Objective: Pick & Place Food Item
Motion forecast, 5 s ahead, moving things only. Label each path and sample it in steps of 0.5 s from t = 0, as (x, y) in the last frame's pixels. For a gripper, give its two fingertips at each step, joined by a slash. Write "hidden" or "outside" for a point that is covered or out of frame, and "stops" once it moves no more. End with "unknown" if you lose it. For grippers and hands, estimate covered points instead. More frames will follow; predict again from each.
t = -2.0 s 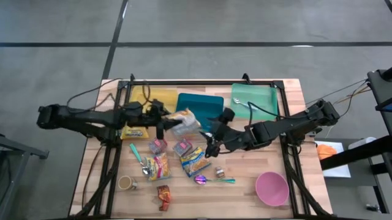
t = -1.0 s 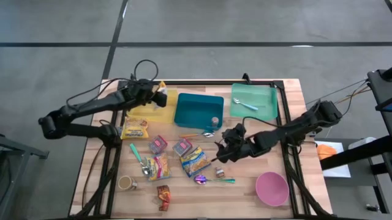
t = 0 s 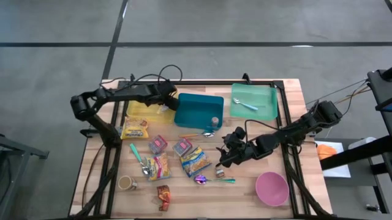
robot's left gripper: (165, 99)/(169, 101) (160, 101)/(167, 104) (159, 100)/(168, 105) (159, 97)/(168, 101) (157, 101)/(165, 104) (162, 104)/(166, 105) (159, 105)/(166, 108) (158, 107)/(166, 111) (154, 108)/(163, 113) (156, 106)/(165, 111) (156, 113)/(163, 120)

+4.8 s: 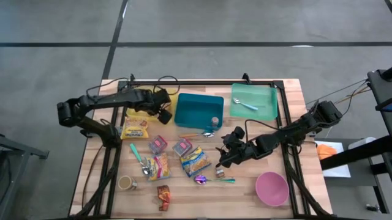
robot's left gripper: (155, 109)/(163, 115) (159, 118)/(165, 124) (159, 121)/(164, 126) (160, 120)/(165, 126) (161, 120)/(166, 126) (162, 119)/(166, 126) (162, 119)/(166, 126) (162, 119)/(166, 126) (162, 119)/(166, 126) (168, 127)/(171, 134) (180, 135)/(181, 141)
robot's right gripper: (216, 148)/(221, 138) (216, 152)/(221, 143) (228, 156)/(235, 148) (226, 165)/(233, 158) (221, 171)/(229, 162) (217, 174)/(225, 166) (216, 175)/(225, 168) (217, 177)/(225, 169) (218, 176)/(223, 171) (217, 179)/(221, 173) (210, 174)/(213, 166)

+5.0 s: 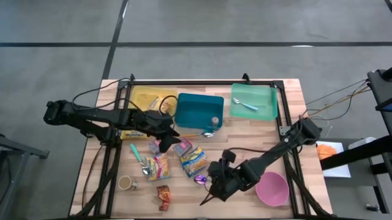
small spice jar: (218, 170) (211, 162) (203, 153) (198, 146) (195, 142) (194, 141) (194, 141) (193, 140) (192, 139) stops
robot's left gripper: (180, 135)/(181, 141) (184, 135)/(186, 140) (189, 140)/(192, 147) (190, 139)/(193, 146) (189, 137)/(193, 144) (190, 138)/(193, 144) (191, 139)/(193, 142) (190, 139)/(192, 143) (189, 137)/(192, 142) stops
robot's right gripper: (210, 174)/(213, 166) (206, 162)/(209, 154) (198, 152)/(200, 144) (194, 147)/(196, 139) (190, 146)/(192, 138) (190, 146)/(191, 138) (190, 145)/(192, 137) (190, 144)/(192, 136) (190, 143)/(192, 135) (190, 143)/(192, 135) (190, 146)/(194, 132)

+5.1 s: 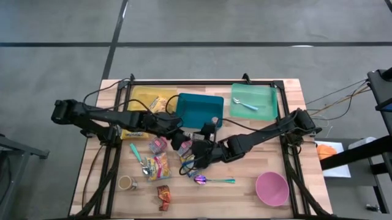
small spice jar: (192, 136) (183, 118) (182, 108) (187, 108) (192, 110) (196, 111) (193, 113) (184, 114) (180, 116) (179, 117) (178, 119)
robot's left gripper: (187, 134)/(190, 138) (179, 116)/(183, 121) (178, 106)/(183, 111) (184, 105)/(189, 110) (196, 109)/(200, 114) (199, 113)/(203, 118) (201, 116)/(205, 121) (181, 113)/(185, 118) (177, 113)/(181, 118) stops
robot's right gripper: (191, 146)/(195, 132) (213, 142)/(219, 129) (222, 148)/(229, 136) (224, 150)/(230, 138) (224, 150)/(229, 139) (224, 151)/(229, 139) (224, 151)/(229, 139) (224, 151)/(229, 139) stops

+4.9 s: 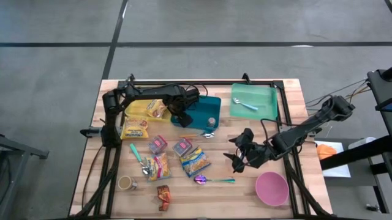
robot's left gripper: (176, 115)/(180, 120) (176, 114)/(181, 120) (176, 109)/(181, 115) (167, 116)/(172, 123) (149, 144)/(152, 152) (149, 155)/(151, 164) (146, 150)/(148, 159) (138, 144)/(144, 150) (140, 149)/(146, 155) (142, 154)/(148, 159) (143, 156)/(149, 160)
robot's right gripper: (224, 154)/(229, 141) (223, 155)/(228, 142) (222, 155)/(227, 142) (219, 160)/(224, 147) (215, 165)/(219, 153) (212, 169)/(215, 156) stops

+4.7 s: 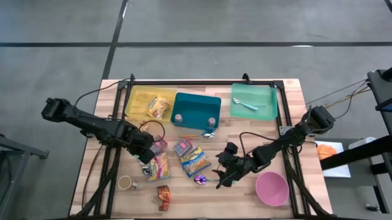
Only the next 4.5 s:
pink and yellow candy bag: (158, 167) (159, 167) (160, 168) (161, 168) (161, 168) (163, 169) (164, 170) (165, 170) stops
robot's left gripper: (140, 155)/(146, 160) (145, 157)/(151, 161) (147, 157)/(152, 161) (152, 151)/(156, 157) (146, 151)/(152, 155) (150, 157)/(155, 161) (152, 159)/(157, 162) (150, 159)/(155, 162) (151, 161)/(156, 165) (156, 164)/(156, 165)

